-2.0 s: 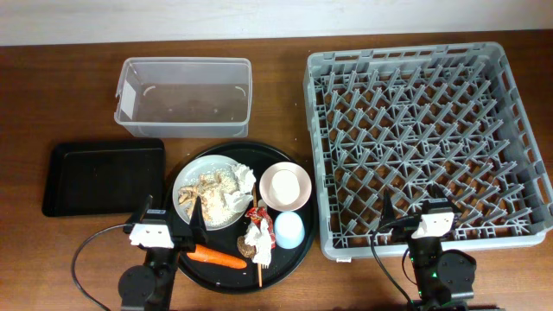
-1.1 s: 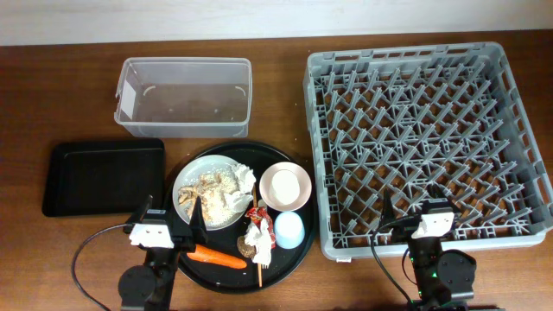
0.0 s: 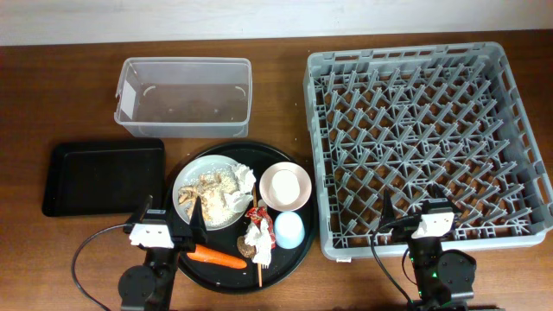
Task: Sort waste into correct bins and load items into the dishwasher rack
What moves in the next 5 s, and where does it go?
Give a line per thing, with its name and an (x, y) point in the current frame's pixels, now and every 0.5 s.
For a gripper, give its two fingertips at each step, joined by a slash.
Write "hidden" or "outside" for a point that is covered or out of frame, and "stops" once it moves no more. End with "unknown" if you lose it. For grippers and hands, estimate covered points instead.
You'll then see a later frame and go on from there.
crumpled white napkin A: (244, 177) (244, 177) (244, 177) (244, 177) (245, 179) hidden hidden hidden hidden hidden (233, 115)
robot's left gripper: (151, 197)/(196, 198) (151, 197)/(197, 198) (147, 189)/(195, 191) (159, 186)/(205, 186) (210, 174)/(248, 170) (234, 170)/(266, 169) (234, 171)/(267, 170) (231, 175)/(253, 173) (239, 157)/(239, 157) (203, 100)/(225, 94) (203, 208)/(236, 203)
robot's right gripper: (386, 190)/(432, 186) (387, 190)/(431, 188) (389, 198)/(434, 196) (374, 204)/(416, 204) (374, 206)/(416, 210) (371, 209)/(413, 213) stops

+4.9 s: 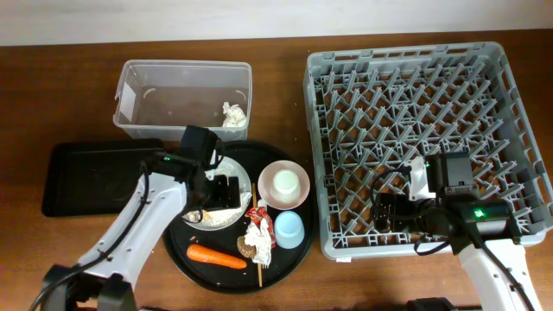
crumpled white napkin B: (235, 202) (235, 202) (235, 202) hidden (213, 127) (213, 127) hidden hidden (213, 127) stops
crumpled white napkin C: (259, 241) (259, 241) (259, 241) (259, 241) (259, 241) (259, 238) (258, 227) stops
red wrapper: (261, 224) (261, 224) (261, 224) (261, 224) (261, 224) (262, 224) (242, 162) (213, 117) hidden (199, 109) (199, 109)
robot's left gripper: (194, 207)/(235, 201) (218, 200)/(243, 198) (232, 199)/(232, 199) (208, 92)/(208, 92) (196, 184)/(238, 181) (245, 210)/(272, 211) (248, 176)/(248, 176) (192, 98)/(229, 95) (225, 216)/(261, 218) (238, 226)/(255, 227) (251, 228)/(251, 228)

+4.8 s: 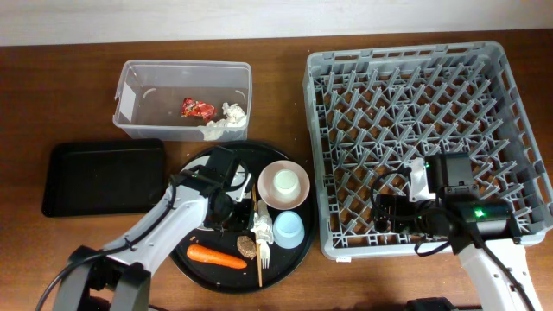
crumpled white napkin C: (260, 227) hidden hidden (185, 113) stops
light blue cup: (289, 230) (289, 230) (289, 230) (289, 230) hidden hidden (289, 231) (295, 231) (390, 214) (485, 197) (496, 197)
robot's left gripper: (244, 225)/(253, 226) (239, 159)/(239, 159) (176, 129)/(218, 124) (165, 185)/(209, 179) (146, 204)/(193, 195) (145, 200)/(192, 190) stops
robot's right gripper: (372, 214)/(414, 218) (372, 215)/(414, 219) (372, 215)/(414, 220) (369, 220)/(410, 225) (352, 212)/(394, 211) (269, 243)/(305, 218) (263, 234)/(301, 218) (277, 227)/(301, 218) (467, 156)/(494, 168) (503, 173)/(527, 190) (486, 177)/(518, 201)

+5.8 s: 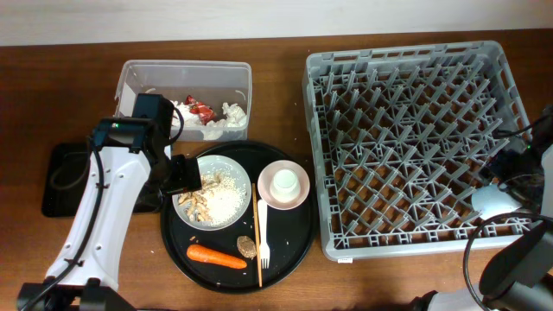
white cup: (285, 184) (285, 184) (285, 184) (285, 184) (285, 184) hidden hidden (288, 179) (404, 157) (518, 136) (508, 140)
robot's right gripper: (488, 184)/(522, 209) (483, 181)/(516, 206) (489, 191)/(511, 207) (503, 178)/(525, 195) (491, 174)/(523, 199) (358, 163)/(393, 161) (267, 190)/(301, 170) (278, 184)/(298, 174) (437, 108)/(463, 115) (516, 119)/(539, 134) (488, 134)/(520, 156)

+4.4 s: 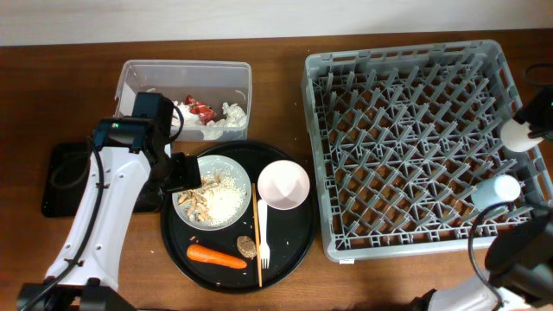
white cup: (520, 135) (510, 139) (500, 143) stops
pink bowl: (283, 185) (283, 185) (283, 185) (283, 185) (282, 186) (369, 112) hidden hidden (505, 84) hidden hidden
robot's right gripper: (521, 119)/(545, 135) (494, 133)/(524, 153) (323, 155)/(360, 144) (279, 186)/(303, 164) (298, 176)/(299, 175) (385, 102)/(385, 102) outside (534, 88)/(535, 88) (519, 98)/(519, 98) (487, 112)/(487, 112) (456, 129)/(462, 130)

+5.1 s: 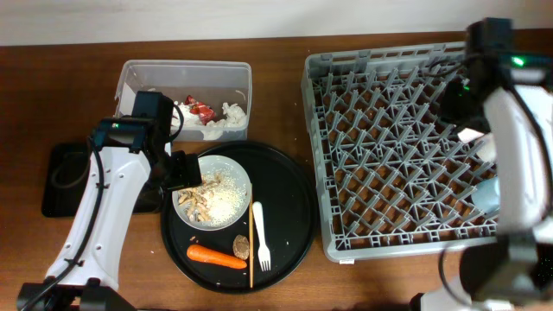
grey plate: (212, 193) (212, 193) (212, 193) (219, 181) (215, 183) (199, 185) (172, 171) (145, 158) (134, 152) (122, 147) (118, 143)
rice and food scraps: (211, 197) (211, 197) (211, 197) (219, 187) (215, 189) (199, 191) (172, 177) (145, 163) (138, 170) (130, 177) (127, 180)
round black tray: (239, 216) (239, 216) (239, 216) (236, 214) (234, 215) (228, 218) stops
orange carrot: (216, 257) (216, 257) (216, 257) (200, 246) (198, 247) (193, 250) stops
brown walnut-like scrap: (241, 247) (241, 247) (241, 247) (227, 243) (225, 244) (220, 247) stops
wooden chopstick: (251, 236) (251, 236) (251, 236) (241, 235) (239, 236) (233, 238) stops
white plastic fork: (261, 236) (261, 236) (261, 236) (250, 239) (248, 241) (243, 243) stops
robot's left gripper: (146, 192)/(192, 182) (190, 171)/(235, 170) (242, 174)/(274, 172) (254, 177)/(264, 175) (253, 177)/(254, 177) (241, 180)/(241, 180) (233, 168)/(233, 168) (182, 144)/(182, 144) (161, 138)/(161, 138) (121, 128)/(121, 128) (110, 125)/(110, 125)
robot's right gripper: (449, 118)/(471, 124) (400, 168)/(437, 177) (387, 207)/(421, 218) stops

